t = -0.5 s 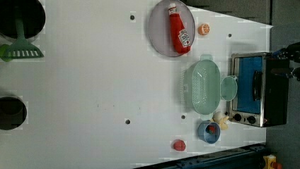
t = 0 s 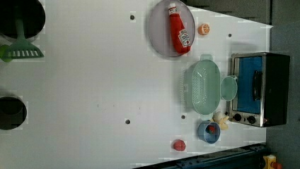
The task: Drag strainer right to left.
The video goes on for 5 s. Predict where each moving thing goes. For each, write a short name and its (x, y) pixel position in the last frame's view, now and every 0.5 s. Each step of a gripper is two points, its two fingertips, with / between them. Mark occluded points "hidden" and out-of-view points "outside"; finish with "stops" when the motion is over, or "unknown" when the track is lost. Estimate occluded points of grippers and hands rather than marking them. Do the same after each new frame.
green oval strainer: (203, 87) (203, 87) (203, 87) (203, 87) (203, 87) (202, 87) (194, 89) (185, 90) (171, 98) (165, 97) (154, 91)
black robot gripper: outside outside (215, 95)/(224, 114) (206, 81)/(210, 100) (193, 83)/(193, 102) (193, 80)/(193, 99) (184, 80)/(184, 101) (174, 81)/(175, 102) (157, 89)/(159, 111) (152, 86)/(154, 109) (139, 79)/(140, 103)

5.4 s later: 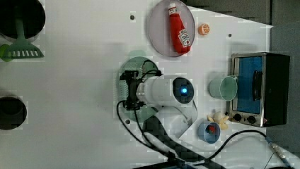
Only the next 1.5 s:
green oval strainer: (138, 89) (129, 95) (121, 99) (121, 99)
black robot gripper: (121, 78)/(124, 103) (110, 84)/(113, 109) (109, 89)/(113, 115) (131, 91)/(137, 118)

